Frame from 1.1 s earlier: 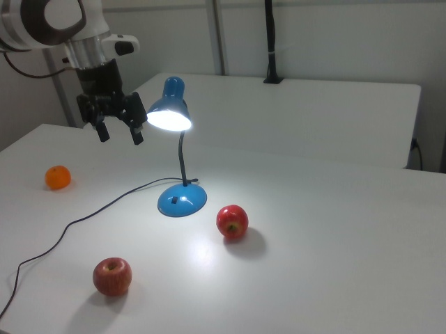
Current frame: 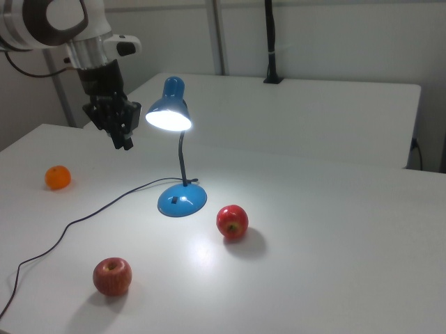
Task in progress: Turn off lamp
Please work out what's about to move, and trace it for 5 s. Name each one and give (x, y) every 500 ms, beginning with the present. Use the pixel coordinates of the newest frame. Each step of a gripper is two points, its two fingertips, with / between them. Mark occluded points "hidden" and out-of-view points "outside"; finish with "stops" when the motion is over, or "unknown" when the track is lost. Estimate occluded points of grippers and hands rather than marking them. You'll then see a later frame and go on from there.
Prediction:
robot gripper: (119, 147)/(128, 148) (123, 149)/(128, 151) (134, 160)/(137, 162) (151, 178)/(154, 180) (168, 196)/(171, 198) (171, 202)/(174, 203) (170, 203)/(173, 204) (170, 204)/(172, 205) (157, 194)/(159, 196) (139, 181)/(142, 183) (125, 168)/(128, 169)

